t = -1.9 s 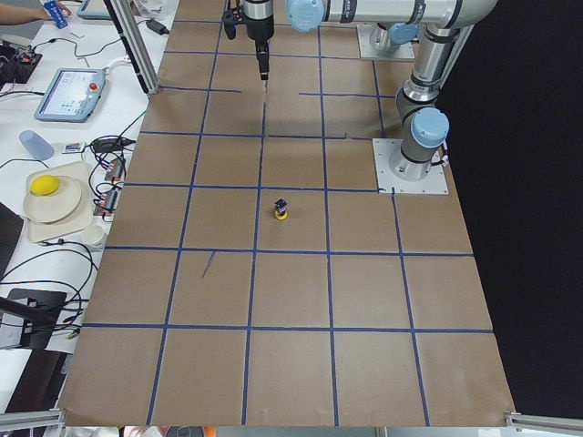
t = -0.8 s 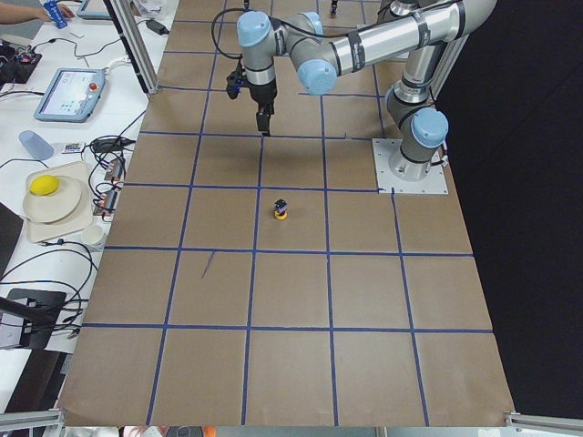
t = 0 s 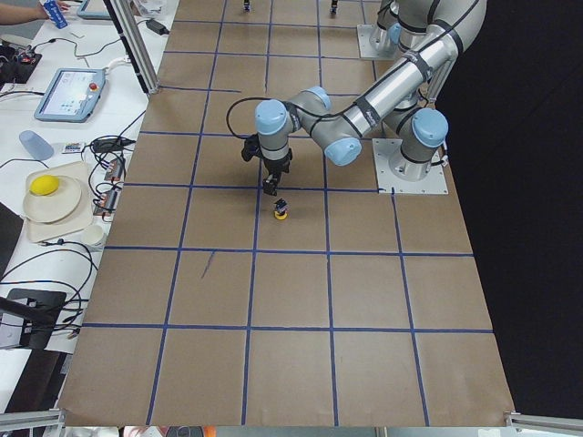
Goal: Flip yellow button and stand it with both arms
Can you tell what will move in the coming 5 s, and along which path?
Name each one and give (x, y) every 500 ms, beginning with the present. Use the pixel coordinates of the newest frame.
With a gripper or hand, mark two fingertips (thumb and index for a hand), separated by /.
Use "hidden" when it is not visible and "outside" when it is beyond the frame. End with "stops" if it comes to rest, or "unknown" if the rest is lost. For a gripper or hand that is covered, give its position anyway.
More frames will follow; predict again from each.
yellow push button with black body: (281, 209) (281, 209) (281, 209) (279, 207) (274, 196) hidden hidden (272, 39) (276, 11) (278, 3) hidden
human hand: (59, 6)/(72, 15) (50, 6)/(59, 12) outside outside outside outside outside outside outside outside outside
robot's left gripper: (275, 195)/(286, 174) (276, 208)/(291, 189) (275, 211)/(290, 193) (280, 211)/(288, 202) (274, 200)/(281, 192) (272, 155)/(277, 145) (272, 96)/(273, 84) (273, 48)/(273, 36) (278, 19)/(278, 7) (280, 13)/(280, 2) (280, 12)/(281, 0)

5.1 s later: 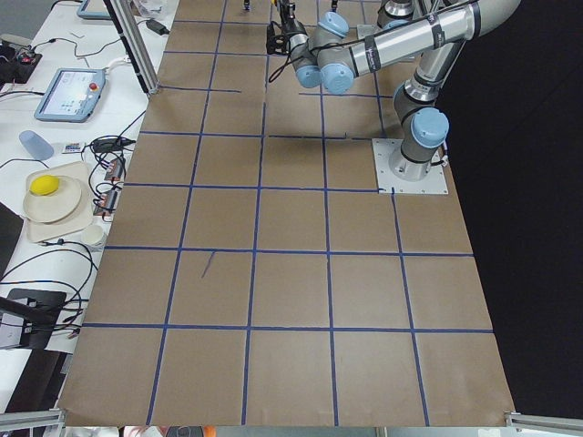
robot's left gripper: (281, 11)/outside (281, 4)/outside (281, 1)/outside (281, 0)/outside outside outside (281, 0)/outside (281, 6)/outside (281, 9)/outside (278, 16)/outside (276, 42)/(277, 13)
robot's right gripper: outside outside/(285, 5) outside/(284, 3) outside/(282, 1) outside outside outside outside outside outside outside

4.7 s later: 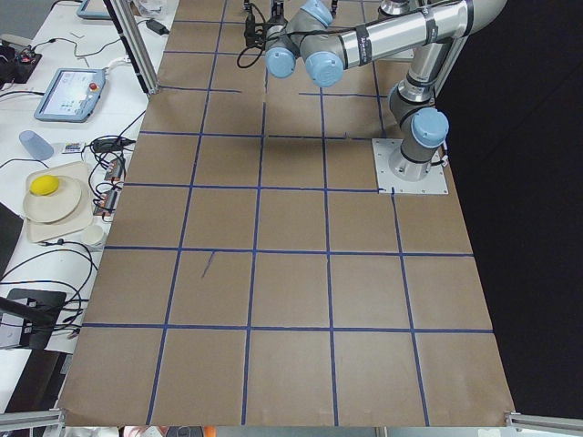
robot's left gripper: (275, 28)/outside (277, 53)/(278, 24) (283, 80)/(281, 53) (284, 90)/(284, 69) (281, 81)/(282, 64) (280, 83)/(279, 66) (278, 74)/(277, 55) (278, 70)/(277, 51) stops
robot's right gripper: outside outside outside outside outside (293, 0)/outside (294, 5)/(287, 3) (295, 0)/outside outside outside outside

